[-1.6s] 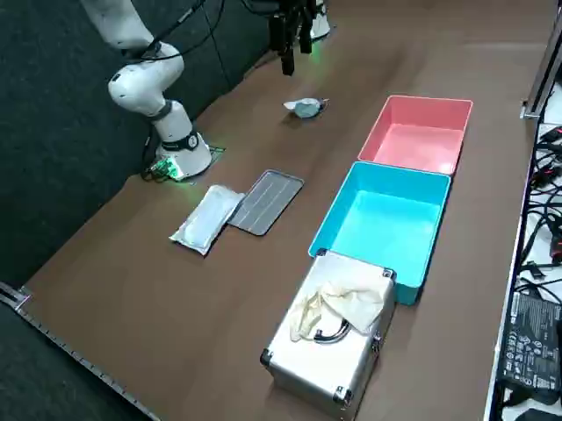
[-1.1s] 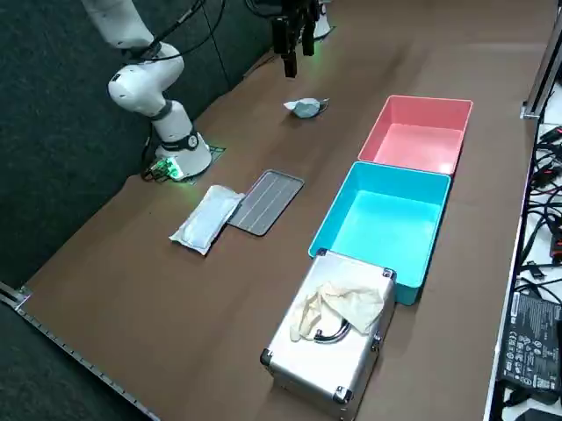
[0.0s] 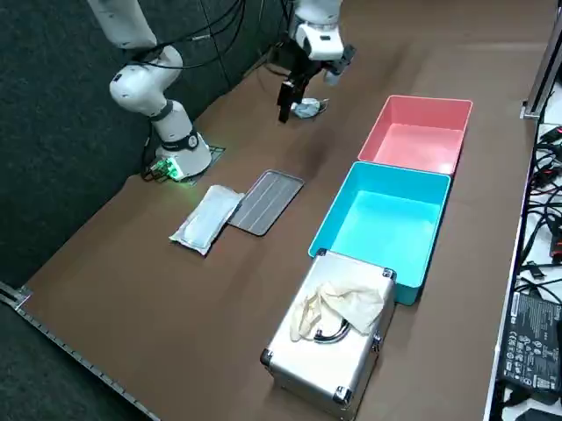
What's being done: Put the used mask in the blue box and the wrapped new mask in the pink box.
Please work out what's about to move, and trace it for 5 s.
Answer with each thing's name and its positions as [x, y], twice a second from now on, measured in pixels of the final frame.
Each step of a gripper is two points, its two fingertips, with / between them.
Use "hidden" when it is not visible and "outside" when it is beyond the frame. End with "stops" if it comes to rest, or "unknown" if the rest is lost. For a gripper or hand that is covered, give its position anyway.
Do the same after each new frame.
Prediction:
crumpled light blue mask: [306, 108] [306, 108] [306, 108] [306, 108] [306, 108] [306, 108] [308, 105] [321, 111] [340, 121] [356, 140] [366, 179]
black robot gripper: [283, 121]/[297, 103] [292, 113]/[303, 98] [301, 105]/[310, 94] [305, 101]/[313, 93] [302, 106]/[309, 99] [299, 111]/[305, 104] [301, 105]/[306, 100] [311, 108]/[315, 103] [325, 116]/[329, 111] [338, 132]/[344, 125] [350, 166]/[360, 154]

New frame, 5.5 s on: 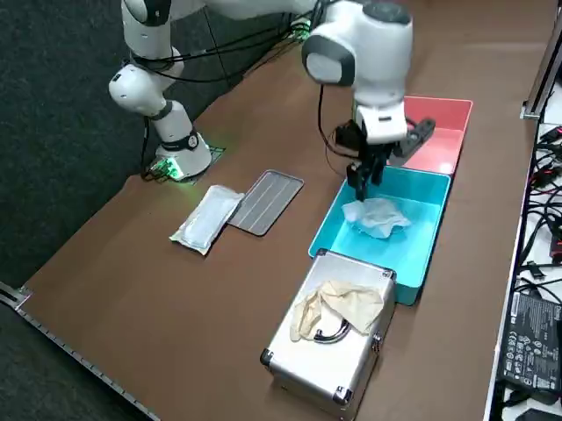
plastic-wrapped white mask: [207, 219] [207, 219] [207, 219] [207, 219] [207, 219] [207, 219] [207, 219] [212, 214] [218, 207] [224, 200] [266, 163]
black robot gripper: [361, 199]/[377, 183] [324, 156]/[342, 141] [289, 151]/[307, 137] [255, 163]/[272, 154] [220, 176]/[237, 170] [219, 184]/[235, 179] [217, 192]/[233, 187] [219, 188]/[232, 183] [221, 181]/[230, 177] [224, 175]/[229, 171] [262, 138]/[267, 134]

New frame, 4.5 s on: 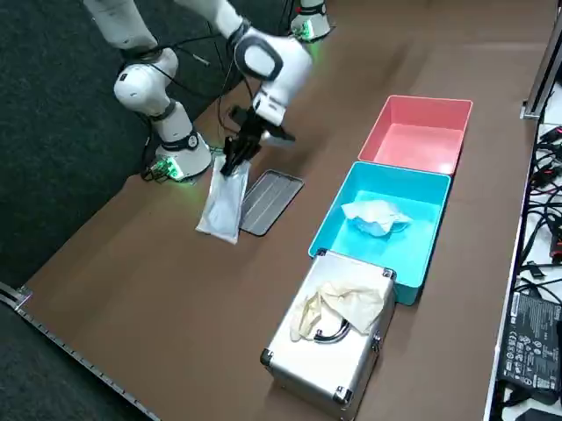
plastic-wrapped white mask: [224, 200] [266, 163] [309, 127] [353, 103] [389, 108] [400, 123] [407, 138] [411, 149] stops
black robot gripper: [224, 175]/[229, 171] [262, 138]/[267, 134] [301, 102]/[306, 97] [342, 79]/[346, 74] [376, 87]/[381, 82] [389, 103]/[393, 98] [395, 111]/[405, 102] [392, 107]/[410, 92] [383, 93]/[401, 77] [356, 82]/[375, 62] [320, 71]/[340, 48]

